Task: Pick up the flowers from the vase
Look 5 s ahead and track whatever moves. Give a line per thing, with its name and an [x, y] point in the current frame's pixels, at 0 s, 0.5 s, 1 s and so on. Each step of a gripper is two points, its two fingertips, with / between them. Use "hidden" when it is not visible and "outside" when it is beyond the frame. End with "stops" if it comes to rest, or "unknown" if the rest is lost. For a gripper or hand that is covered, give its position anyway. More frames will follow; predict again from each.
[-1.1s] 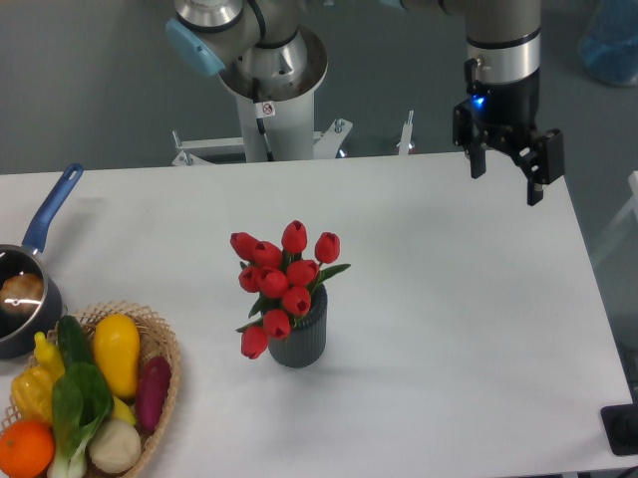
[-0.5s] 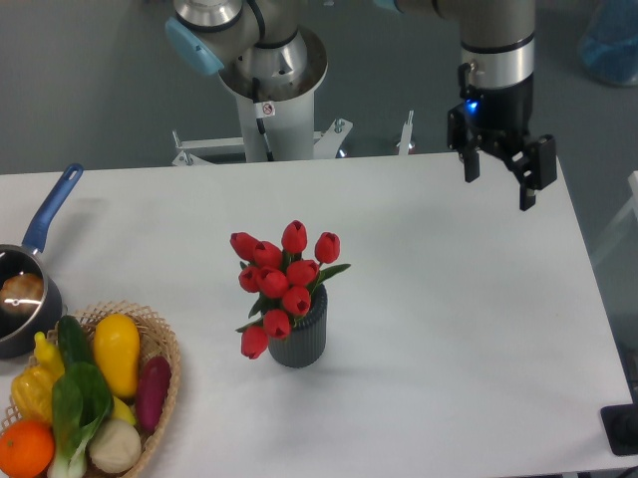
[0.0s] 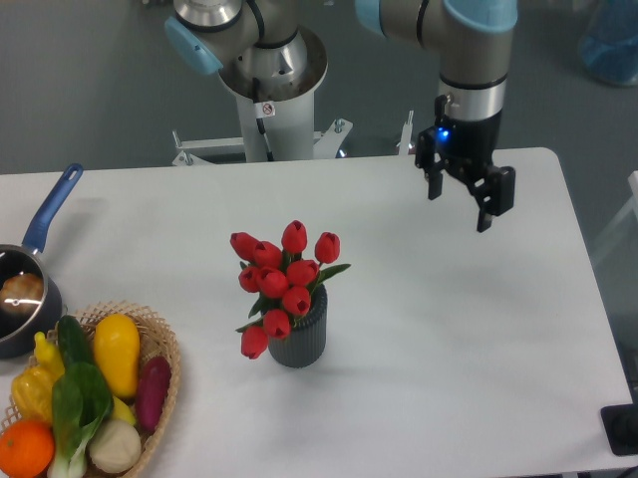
gripper: [482, 226]/[436, 197] [428, 265]/[386, 231] [392, 276]/[343, 242] [346, 294]/[299, 254] [325, 299]/[280, 256] [321, 309]/[279, 264] [316, 312]/[274, 267] [310, 315]/[270, 270] [300, 312]/[272, 280] [295, 308]/[274, 284] [293, 305]/[275, 286]

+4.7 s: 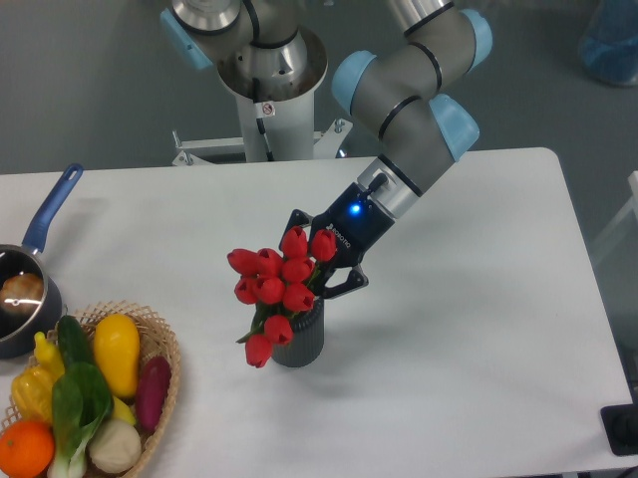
red tulip bouquet: [282, 292] [281, 289] [283, 274] [292, 255] [303, 237] [334, 207] [355, 183] [374, 167] [416, 149] [462, 144] [481, 159]
gripper: [292, 306]/[274, 286] [290, 304]/[273, 284] [289, 294]/[271, 274] [302, 278]/[282, 259] [312, 260]/[289, 241] [341, 233]/[315, 214] [353, 213]/[326, 193] [362, 198]/[335, 177] [416, 183]/[386, 163] [465, 171]/[432, 154] [496, 189]/[453, 175]

